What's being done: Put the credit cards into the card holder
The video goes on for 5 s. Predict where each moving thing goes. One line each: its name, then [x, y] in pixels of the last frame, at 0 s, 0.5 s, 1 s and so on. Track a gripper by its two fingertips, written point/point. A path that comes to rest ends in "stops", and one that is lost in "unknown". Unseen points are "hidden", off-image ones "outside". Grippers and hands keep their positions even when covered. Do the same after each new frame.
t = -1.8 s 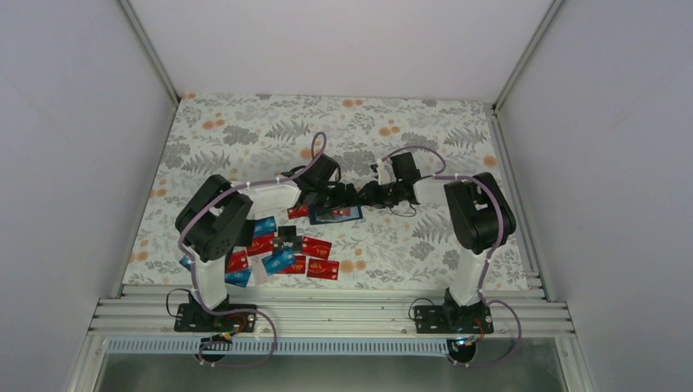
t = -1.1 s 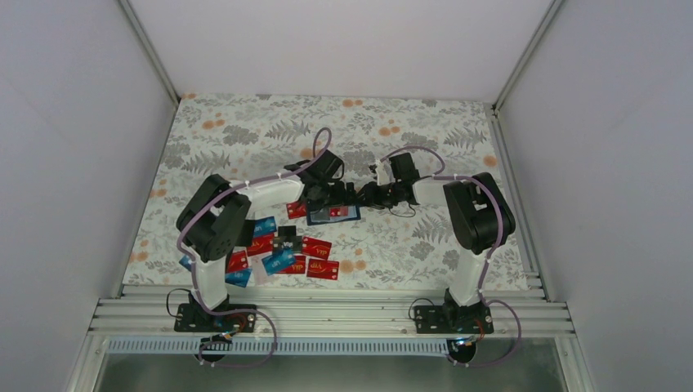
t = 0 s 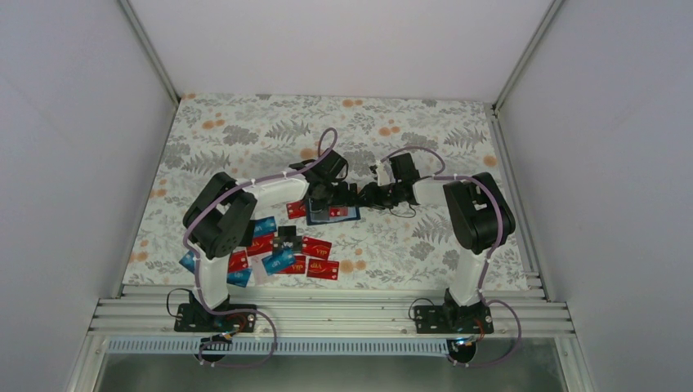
robot's left gripper: [331, 206]/[359, 203] [334, 207]/[359, 204] [337, 208]/[359, 205] [335, 207]/[361, 206] [329, 196]/[349, 198] [333, 202]/[340, 203] [334, 210]/[336, 210] stops
robot's right gripper: [354, 201]/[359, 203] [354, 202]/[359, 203] [354, 202]/[359, 203] [354, 203]/[359, 204] [353, 206]/[359, 208] [350, 206]/[356, 208] [347, 214]/[353, 216] [349, 215]/[355, 216] [349, 215]/[355, 217] [347, 215]/[352, 217] [342, 213]/[347, 215]

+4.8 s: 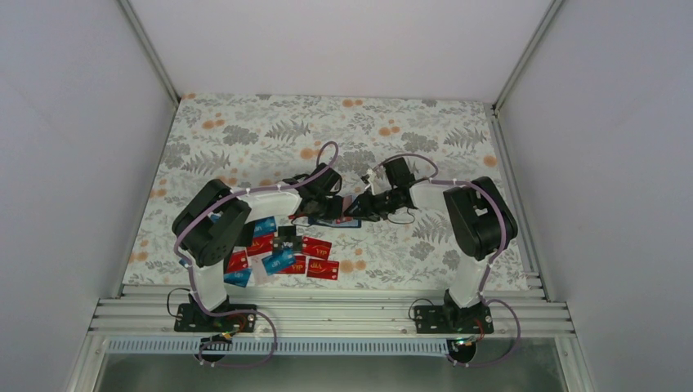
red credit card: [344, 210] [341, 210] hidden hidden hidden [319, 212] [315, 214] stops
robot's left gripper: [337, 213]/[337, 213] [337, 214]/[337, 214] [335, 206]/[335, 206] [325, 202]/[325, 202] [310, 208]/[310, 208] [307, 209]/[308, 209] [304, 217]/[304, 217] [306, 238]/[306, 238] [303, 269]/[306, 269] [303, 289]/[312, 289] [296, 291]/[315, 288]
robot's right gripper: [345, 214]/[350, 217] [338, 212]/[343, 213] [336, 212]/[342, 214] [330, 212]/[336, 213] [320, 214]/[326, 215] [324, 211]/[331, 211] [331, 209]/[339, 209] [342, 221]/[352, 219] [329, 254]/[337, 251] [320, 267]/[328, 262] [315, 273]/[322, 268]

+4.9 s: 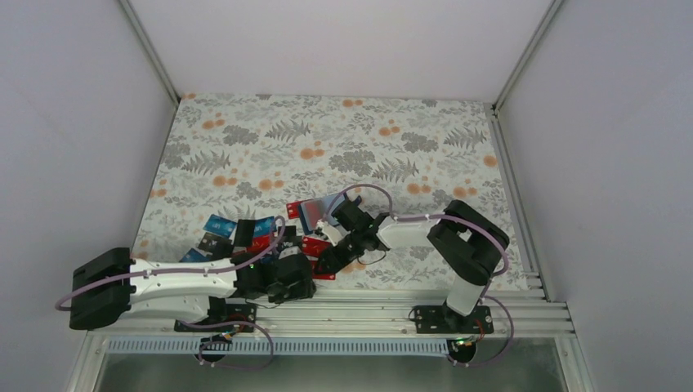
red VIP credit card: [321, 270] [321, 270] [321, 270] [319, 279] [319, 282] [319, 282] [319, 283] [321, 284] [322, 286] [322, 285] [322, 278]
robot's left gripper: [296, 292]/[314, 288] [296, 287]/[315, 282] [293, 289]/[316, 283] [295, 288]/[318, 281] [303, 291]/[324, 284] [306, 293]/[325, 285] [309, 293]/[325, 286] [311, 290]/[324, 284] [312, 289]/[323, 284] [313, 289]/[320, 285] [318, 274]/[320, 273]
robot's right gripper: [316, 273]/[323, 268] [320, 259]/[328, 254] [318, 261]/[327, 256] [315, 274]/[322, 269] [314, 275]/[321, 270] [313, 276]/[320, 271] [312, 276]/[319, 271] [314, 277]/[320, 273] [317, 278]/[323, 275] [319, 281]/[325, 278] [321, 285]/[327, 283]

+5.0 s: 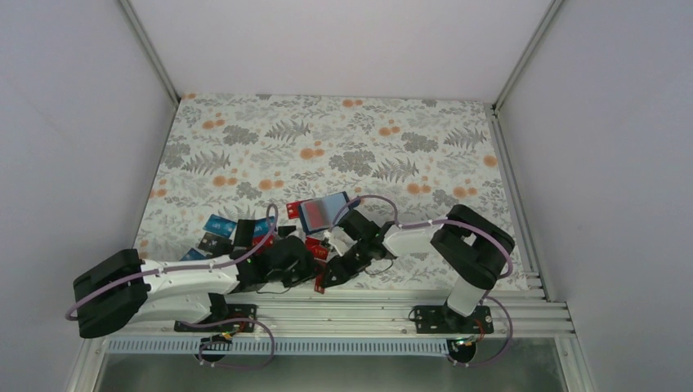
red VIP credit card: [322, 277] [326, 259] [319, 232] [315, 208] [318, 207] [318, 213] stops
robot's left gripper: [321, 269]/[322, 269] [324, 252]/[324, 252] [315, 212]/[315, 212] [310, 196]/[310, 196] [317, 198]/[317, 198] [316, 207]/[316, 207] stops
robot's right gripper: [322, 286]/[328, 283] [334, 250]/[342, 247] [361, 210]/[370, 209] [358, 197]/[366, 198] [348, 190]/[354, 192] [342, 194]/[346, 195] [344, 202]/[348, 204] stops

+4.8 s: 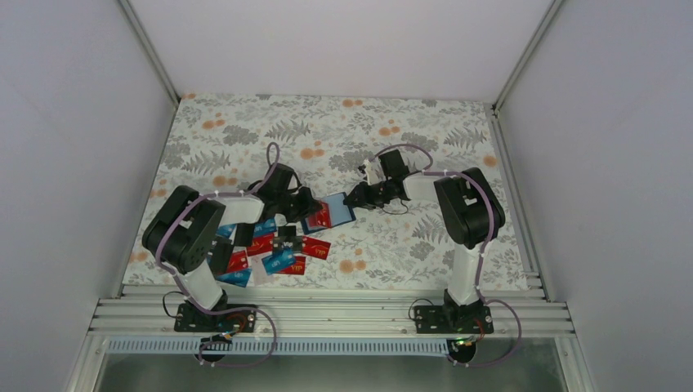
robot's left gripper: [321, 207]/[321, 207] [320, 206]/[320, 206] [320, 203]/[320, 203] [323, 203]/[323, 203] [328, 203]/[328, 203] [332, 203]/[332, 202] [326, 208]/[336, 204] [321, 208]/[344, 201] [310, 205]/[337, 198] [307, 210]/[326, 207] [311, 218]/[326, 216]

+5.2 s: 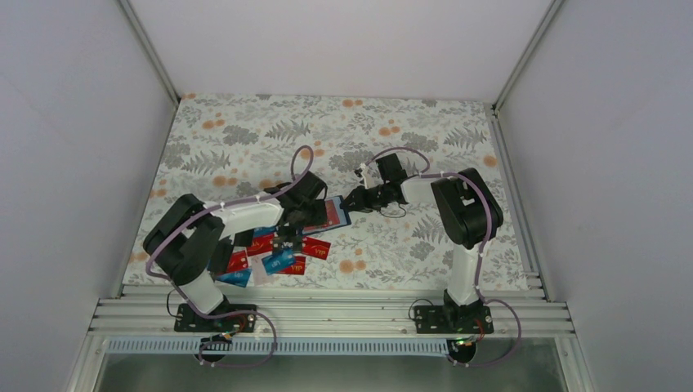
robot's left gripper: [313, 218]/[326, 216] [318, 216]/[328, 214] [322, 215]/[332, 214] [324, 215]/[334, 214] [322, 213]/[329, 212] [320, 215]/[324, 214] [323, 217]/[323, 217] [326, 217]/[326, 217] stops

